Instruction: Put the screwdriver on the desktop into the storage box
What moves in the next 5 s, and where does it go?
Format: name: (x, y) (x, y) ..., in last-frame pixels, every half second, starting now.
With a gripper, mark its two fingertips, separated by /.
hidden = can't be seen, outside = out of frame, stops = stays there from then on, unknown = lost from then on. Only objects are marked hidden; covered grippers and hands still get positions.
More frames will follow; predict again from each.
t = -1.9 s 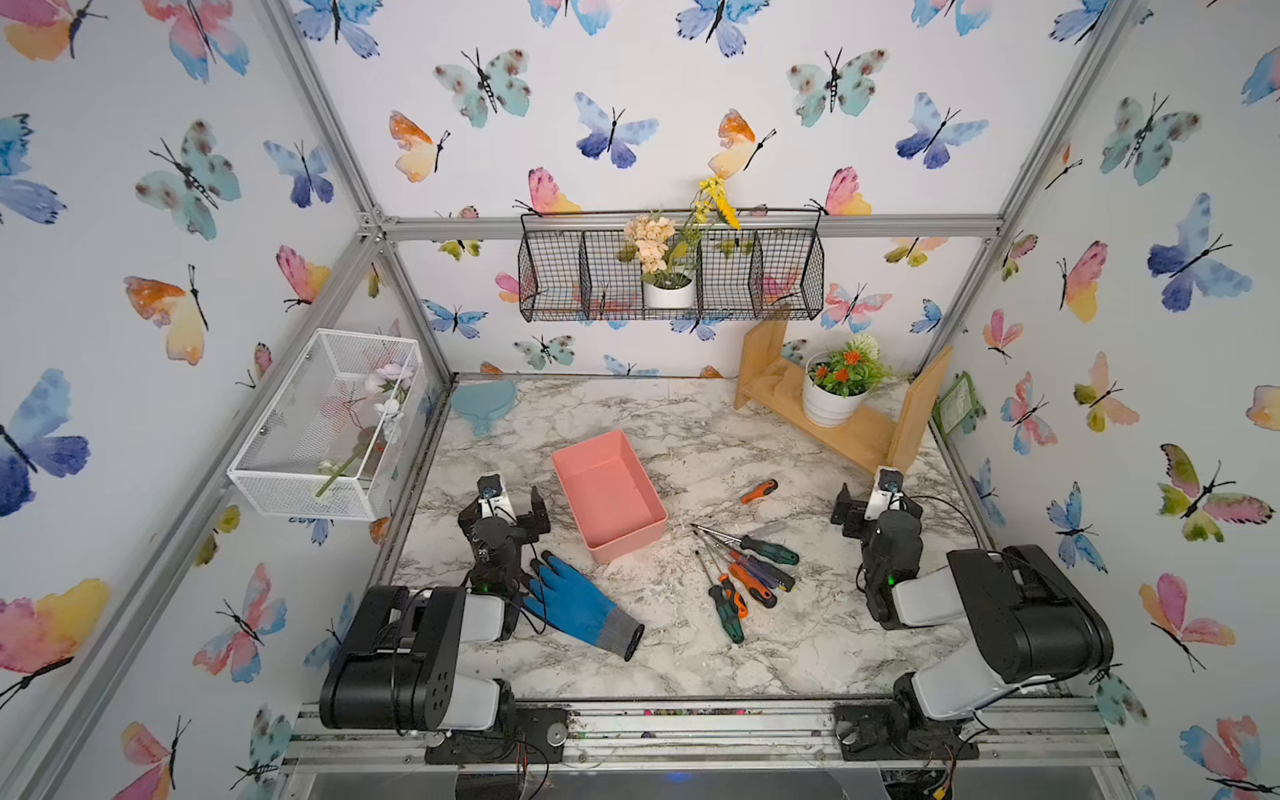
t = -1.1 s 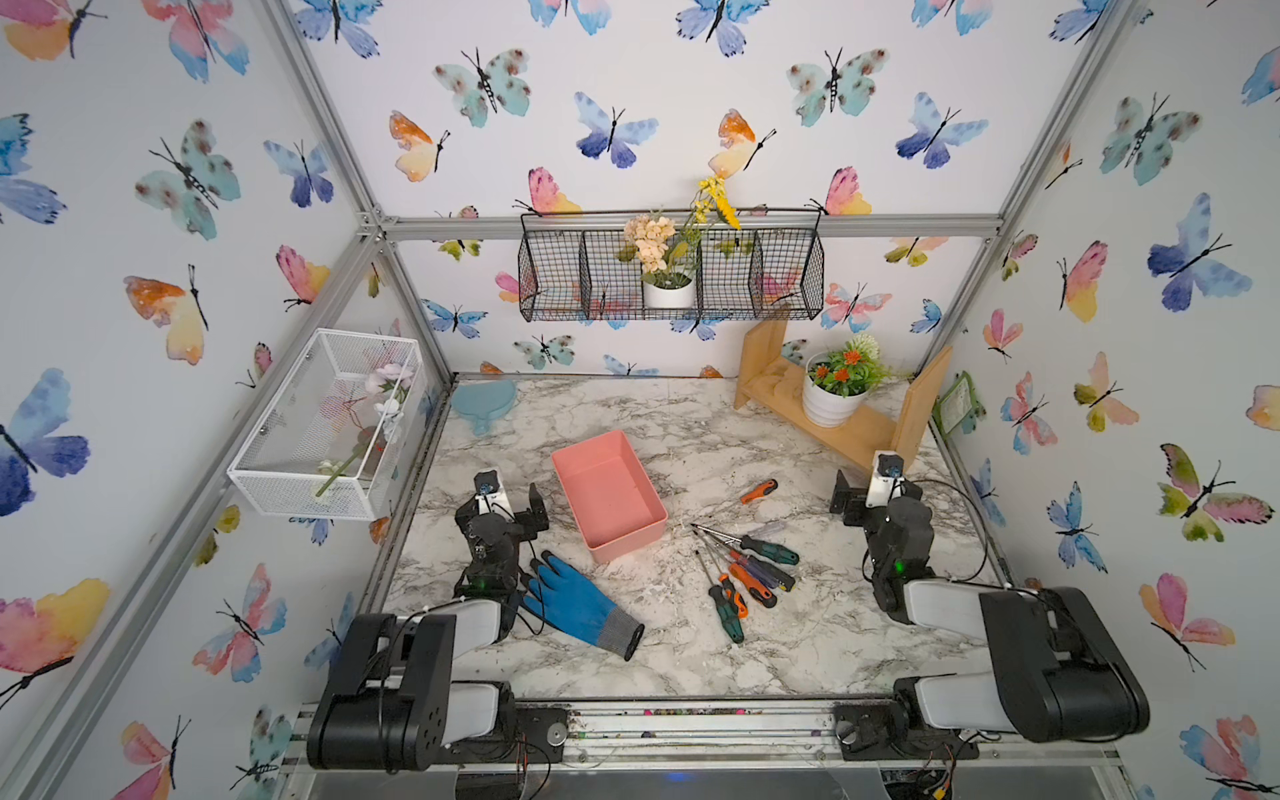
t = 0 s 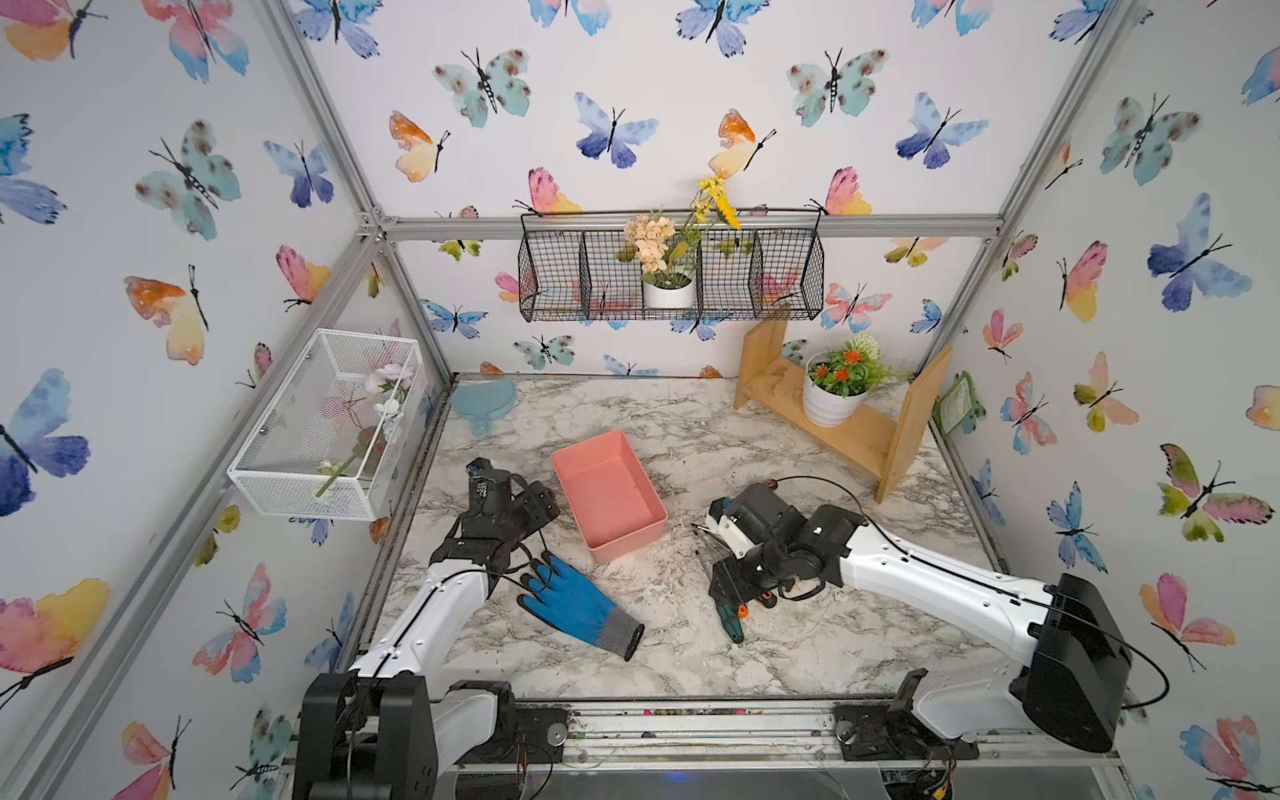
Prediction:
green and black screwdriver: (722, 602) (722, 602) (722, 602) (722, 602) (726, 599) (722, 571) (691, 510) (636, 488) (610, 513) (604, 521) (602, 522)
robot's left gripper: (520, 516)/(553, 494) (522, 513)/(553, 491) (524, 514)/(553, 493) (538, 518)/(568, 499) (547, 518)/(575, 503) (572, 521)/(580, 517) (581, 524)/(585, 523) (562, 516)/(593, 501) (535, 524)/(566, 505) (539, 518)/(570, 500) (652, 539)/(685, 528)
robot's right gripper: (714, 589)/(736, 578) (717, 610)/(737, 600) (713, 606)/(729, 598) (715, 610)/(727, 603) (718, 608)/(729, 602) (713, 575)/(725, 570) (695, 526)/(708, 522) (632, 496)/(644, 493) (595, 520)/(606, 518) (587, 522)/(614, 514) (750, 437)/(780, 437)

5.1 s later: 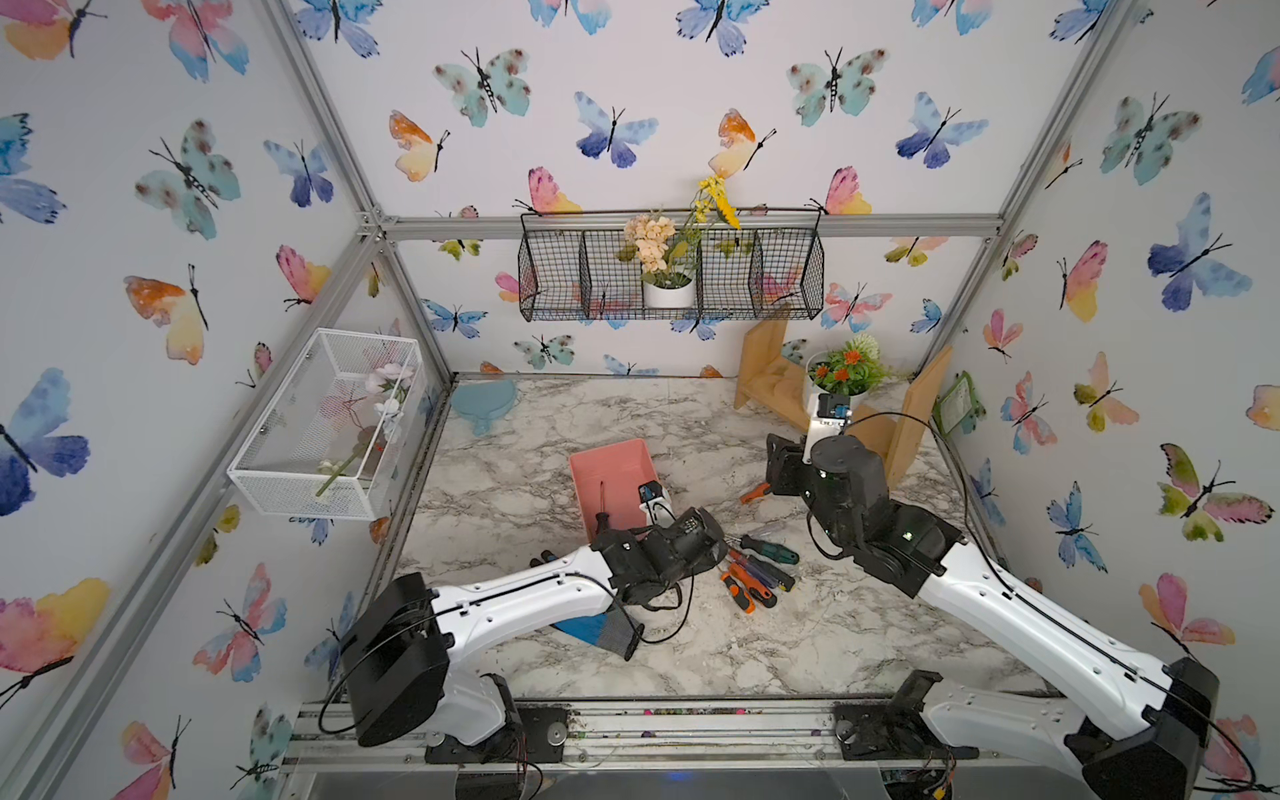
small orange screwdriver: (732, 584) (732, 584) (733, 584) (734, 584) (735, 585) (736, 586) (670, 516) (630, 518) stops
robot's left gripper: (672, 553)/(704, 542) (704, 590)/(726, 577) (723, 598)/(739, 587) (732, 600)/(747, 589) (738, 597)/(747, 590) (731, 596)/(740, 589) (662, 510)/(673, 504) (627, 522)/(638, 519) (622, 537)/(644, 530) (612, 482)/(636, 471) (600, 489)/(623, 478)
robot's right gripper: (774, 439)/(804, 441) (819, 459)/(848, 467) (817, 461)/(845, 469) (812, 461)/(840, 468) (810, 460)/(839, 467) (802, 464)/(831, 470) (803, 463)/(832, 470) (803, 462)/(831, 469) (796, 462)/(826, 468) (735, 522)/(761, 515) (730, 562)/(748, 553)

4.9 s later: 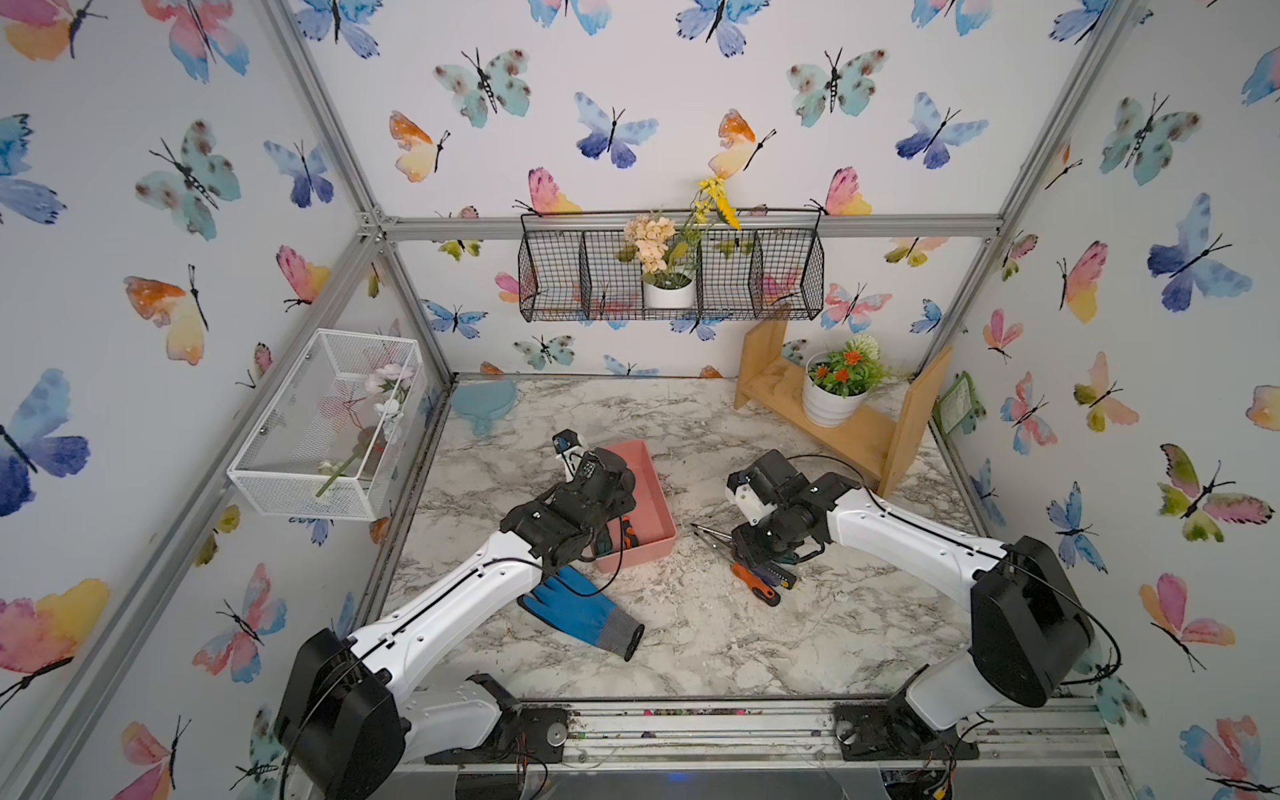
large orange and black screwdriver: (746, 574) (746, 574) (744, 580) (743, 585) (722, 566) (668, 517) (642, 496) (637, 507) stops
robot's left gripper: (601, 491)/(624, 480) (596, 493)/(617, 481) (587, 491)/(607, 478) (584, 493)/(603, 480) (566, 498)/(584, 483) (548, 509)/(566, 493) (545, 525)/(563, 509) (550, 524)/(569, 507) (560, 525)/(584, 508) (577, 529)/(593, 520) (589, 535)/(596, 532)
robot's right gripper: (733, 555)/(752, 547) (730, 578)/(748, 569) (728, 588)/(745, 577) (732, 587)/(740, 581) (727, 564)/(737, 560) (637, 491)/(646, 489) (630, 492)/(639, 492) (625, 499)/(643, 497) (642, 487)/(663, 480) (711, 534)/(730, 524) (722, 540)/(741, 532)

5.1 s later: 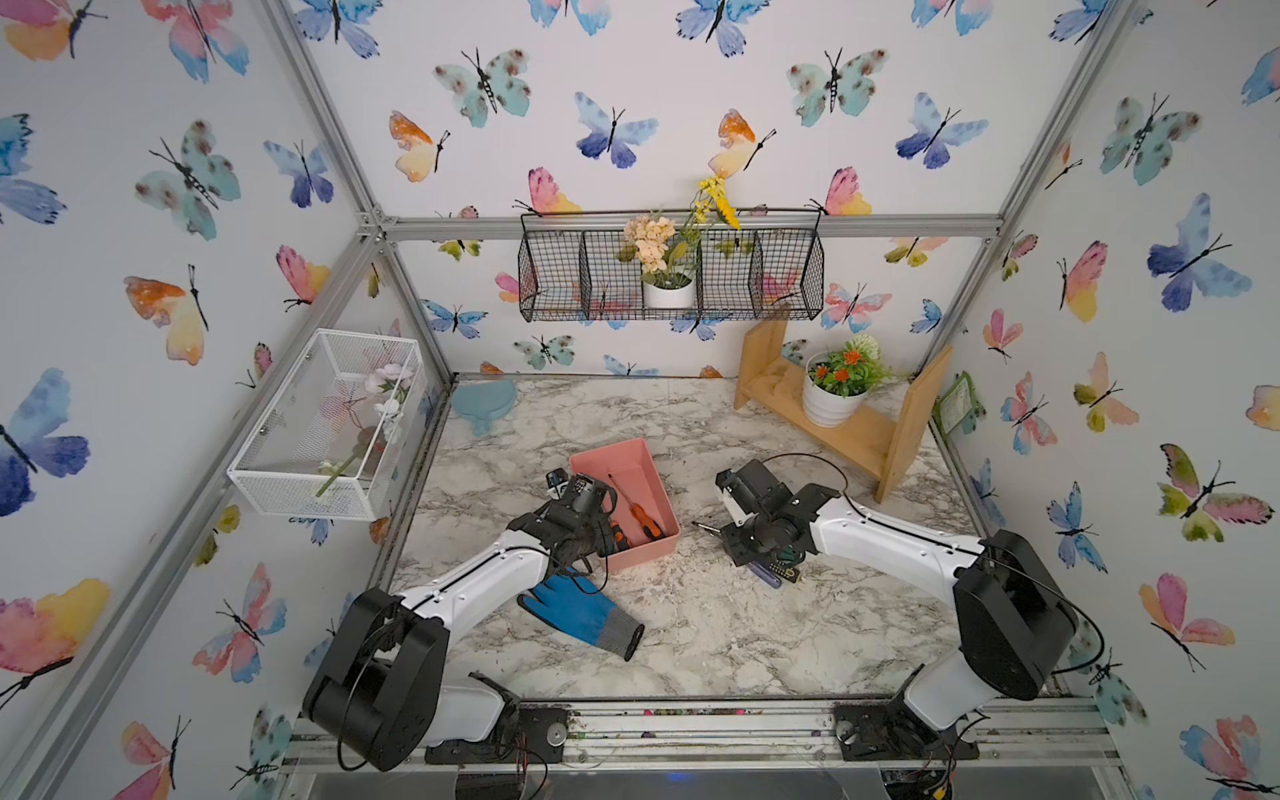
blue and red screwdriver: (748, 562) (748, 562) (748, 562) (748, 562) (743, 566) (728, 558) (693, 533) (658, 508) (639, 511) (634, 519) (634, 520)
robot's left gripper: (592, 535)/(598, 532) (601, 535)/(607, 533) (598, 525)/(616, 519) (598, 512)/(619, 504) (598, 511)/(619, 502) (597, 510)/(617, 501) (592, 510)/(612, 500) (573, 517)/(592, 504) (565, 527)/(584, 513) (566, 527)/(585, 513) (576, 524)/(595, 511)
robot's right gripper: (725, 545)/(743, 537) (734, 562)/(750, 554) (737, 564)/(753, 557) (741, 564)/(756, 556) (736, 577)/(752, 569) (740, 576)/(748, 571) (734, 569)/(742, 565) (655, 482)/(663, 478) (635, 518)/(645, 515) (639, 501)/(664, 491) (728, 553)/(753, 540)

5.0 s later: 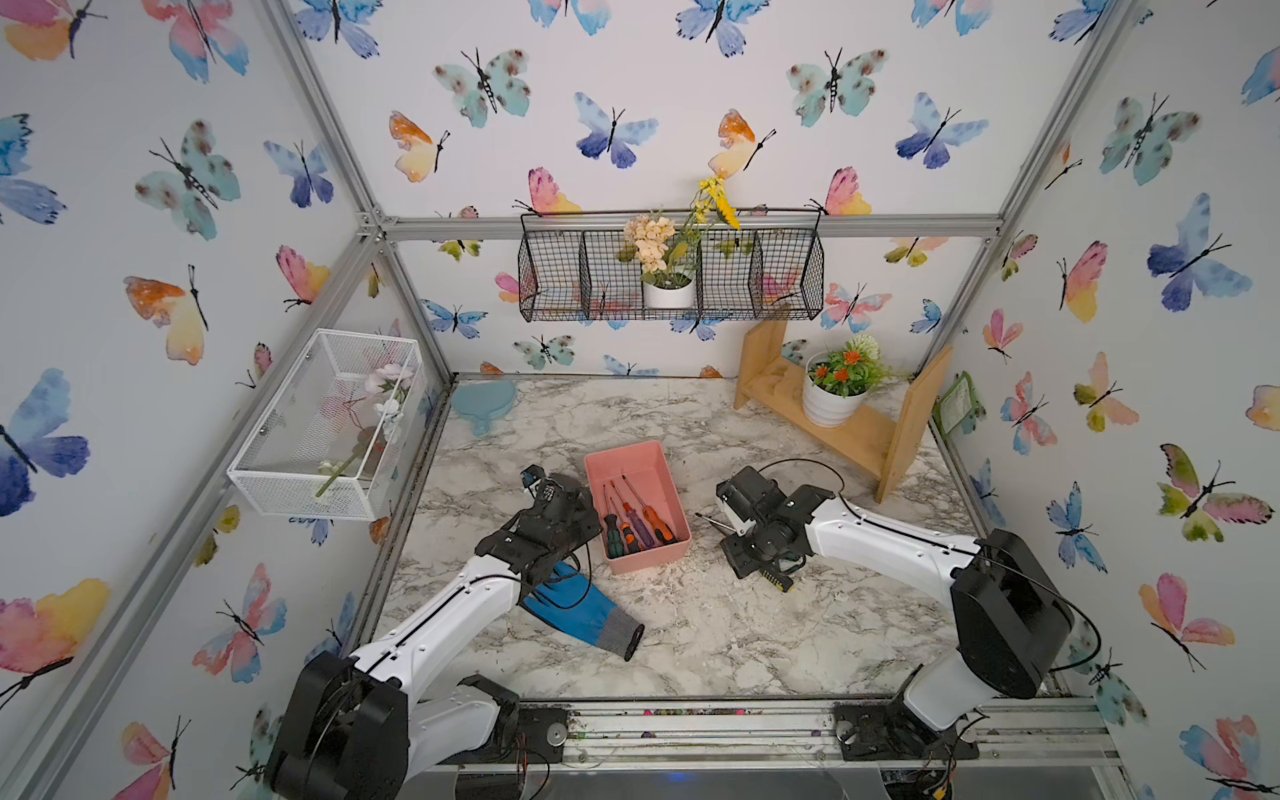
black screwdriver with yellow cap: (756, 560) (756, 560) (755, 560) (750, 563) (737, 566) (695, 521) (651, 506) (666, 510) stops
robot's left gripper: (577, 524)/(595, 512) (577, 524)/(595, 512) (577, 524)/(595, 512) (577, 524)/(596, 512) (577, 524)/(596, 512) (576, 523)/(596, 510) (574, 526)/(593, 513) (572, 528)/(595, 513) (584, 523)/(601, 514) (604, 515)/(609, 513) (601, 514)/(622, 506)
robot's right gripper: (730, 557)/(755, 544) (740, 561)/(762, 550) (746, 563)/(760, 555) (747, 563)/(754, 558) (730, 566)/(736, 562) (682, 497)/(689, 494) (646, 502)/(653, 499) (646, 501)/(667, 491) (693, 479)/(717, 470) (746, 522)/(772, 516) (745, 545)/(770, 538)

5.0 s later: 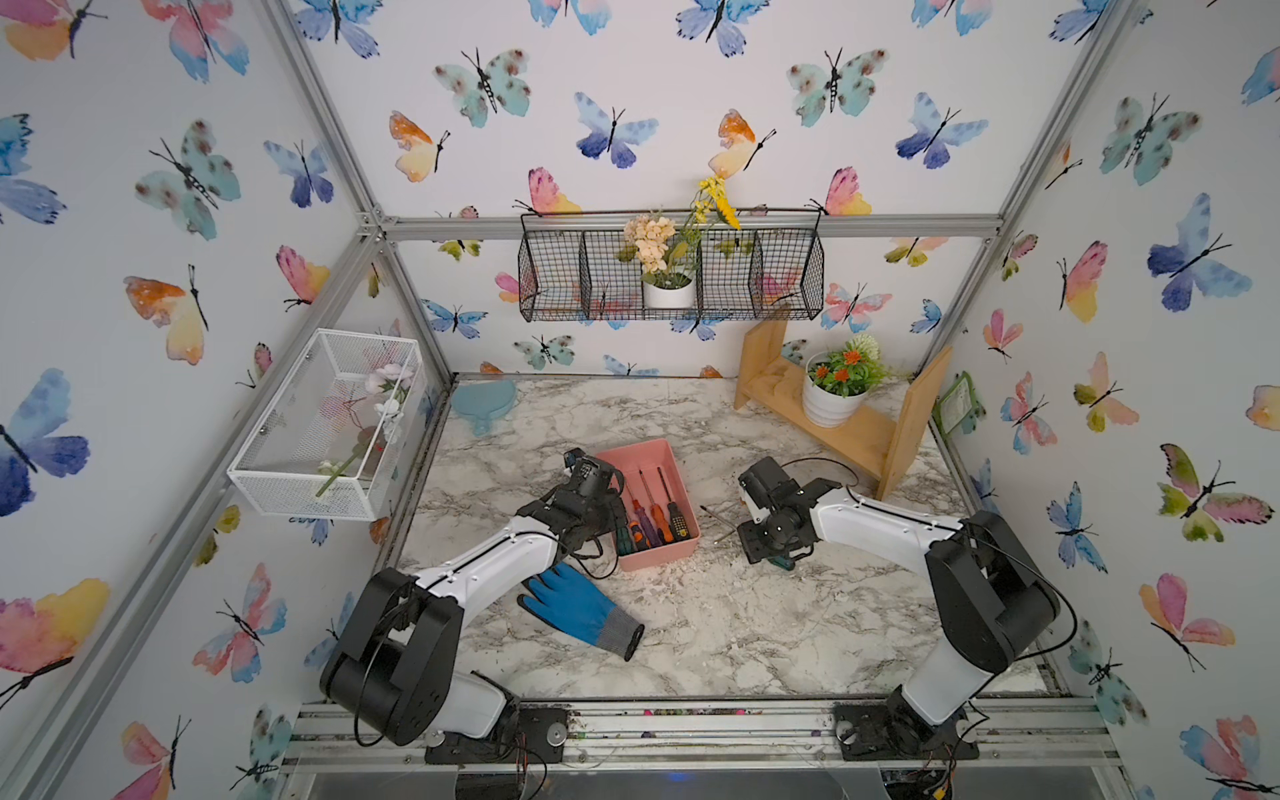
green and black screwdriver: (756, 542) (756, 545) (756, 548) (686, 496) (647, 508) (642, 514) stops
robot's left gripper: (602, 514)/(622, 507) (594, 502)/(617, 492) (585, 511)/(609, 499) (577, 513)/(600, 499) stops
robot's right gripper: (745, 544)/(770, 537) (749, 547)/(765, 541) (748, 549)/(761, 545) (709, 484)/(722, 481) (637, 516)/(649, 513) (627, 511)/(639, 510) (616, 511)/(641, 508) (699, 463)/(730, 447) (734, 501)/(755, 487) (745, 500)/(766, 488) (754, 498)/(777, 486)

